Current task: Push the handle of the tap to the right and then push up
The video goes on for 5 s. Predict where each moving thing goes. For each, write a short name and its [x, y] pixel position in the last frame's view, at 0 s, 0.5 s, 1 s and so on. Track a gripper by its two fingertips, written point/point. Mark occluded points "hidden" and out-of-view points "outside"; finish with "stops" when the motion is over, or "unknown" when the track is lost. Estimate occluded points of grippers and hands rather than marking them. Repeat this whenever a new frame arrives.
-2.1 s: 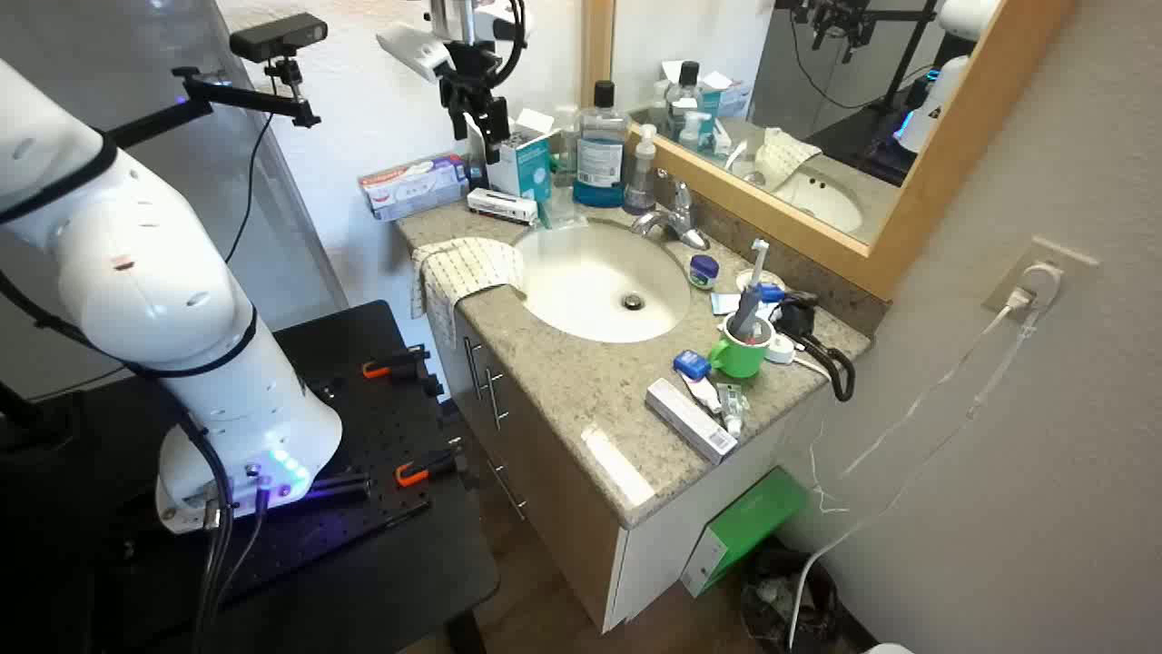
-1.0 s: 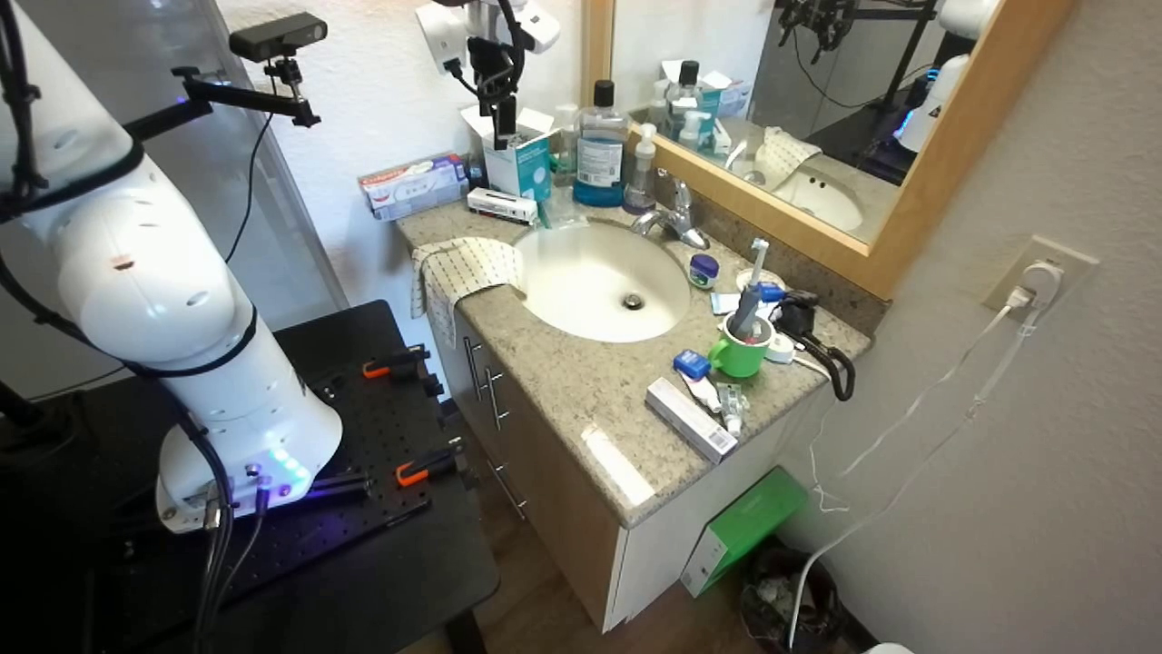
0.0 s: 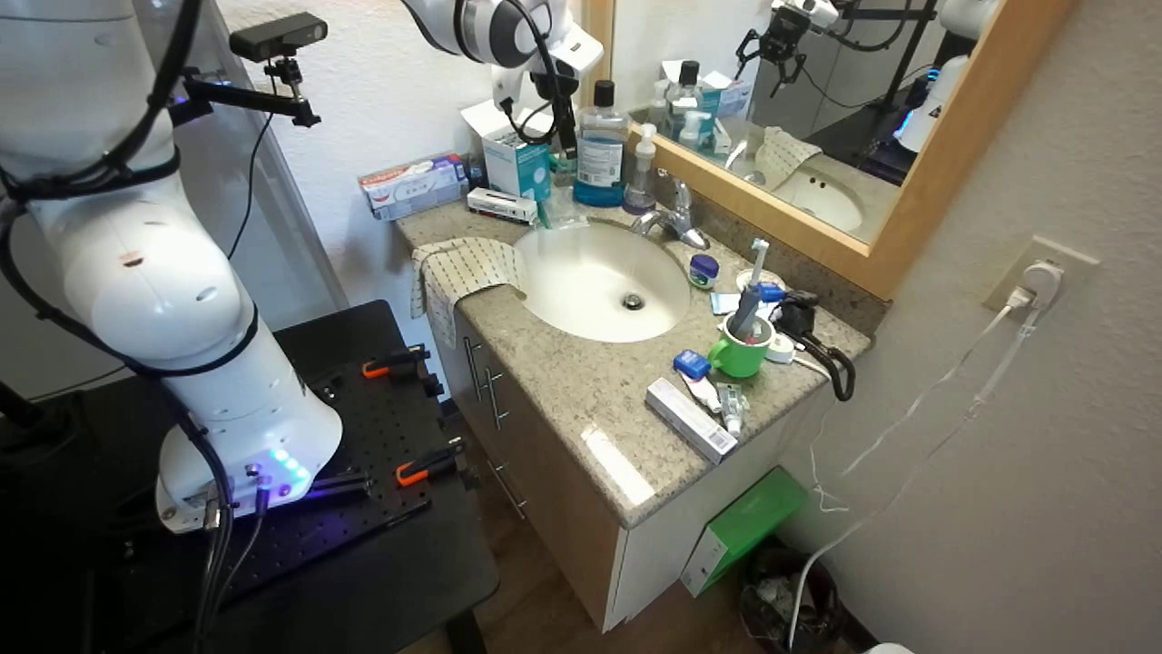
gripper: [575, 157]/[569, 126] [582, 164]/[573, 138] [588, 161]/[572, 137] [600, 160]/[586, 146] [622, 154]/[620, 152] [638, 153]/[638, 153] [650, 155]/[650, 155] [657, 165]/[657, 165] [665, 169]/[665, 169] stops

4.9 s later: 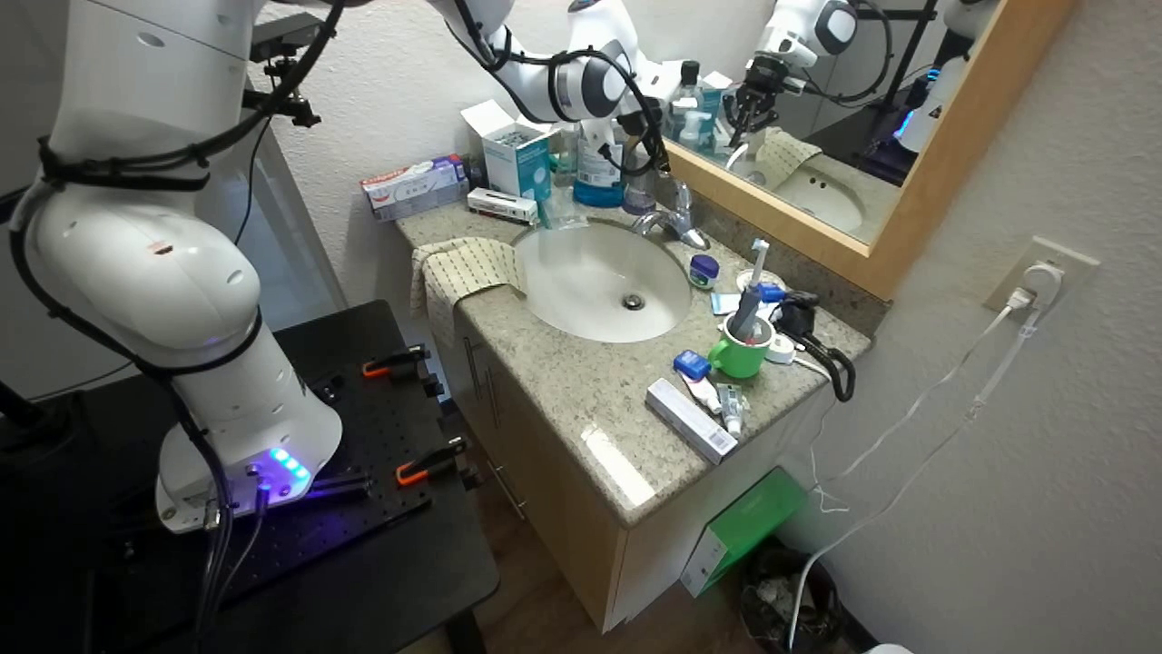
gripper: [666, 170]/[666, 170] [671, 177]/[671, 177] [674, 180]/[674, 180] [674, 178]/[674, 178] [657, 161]/[657, 161] [637, 176]/[637, 175] [640, 184]/[640, 184] [647, 187]/[647, 187] [656, 187]/[656, 187] stops

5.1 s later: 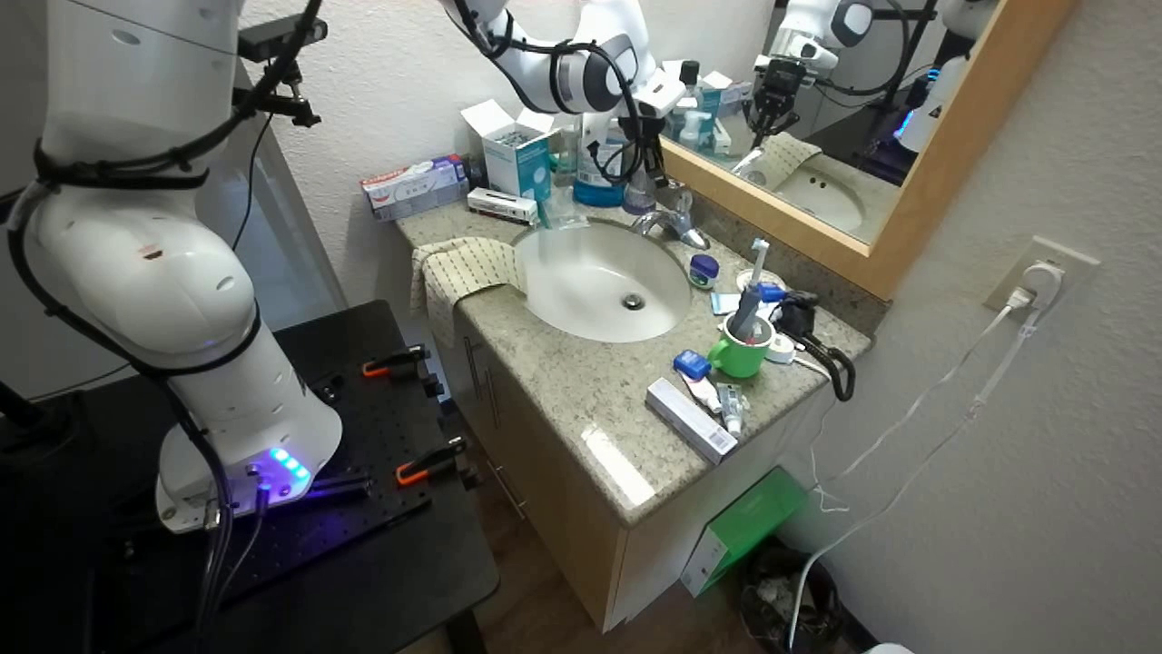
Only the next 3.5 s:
gripper: [663, 185]/[663, 185] [669, 180]/[669, 179] [669, 179]/[669, 179] [666, 171]/[666, 171] [640, 164]/[640, 164] [616, 167]/[615, 166] [613, 173]/[607, 164] [614, 176]/[604, 162]

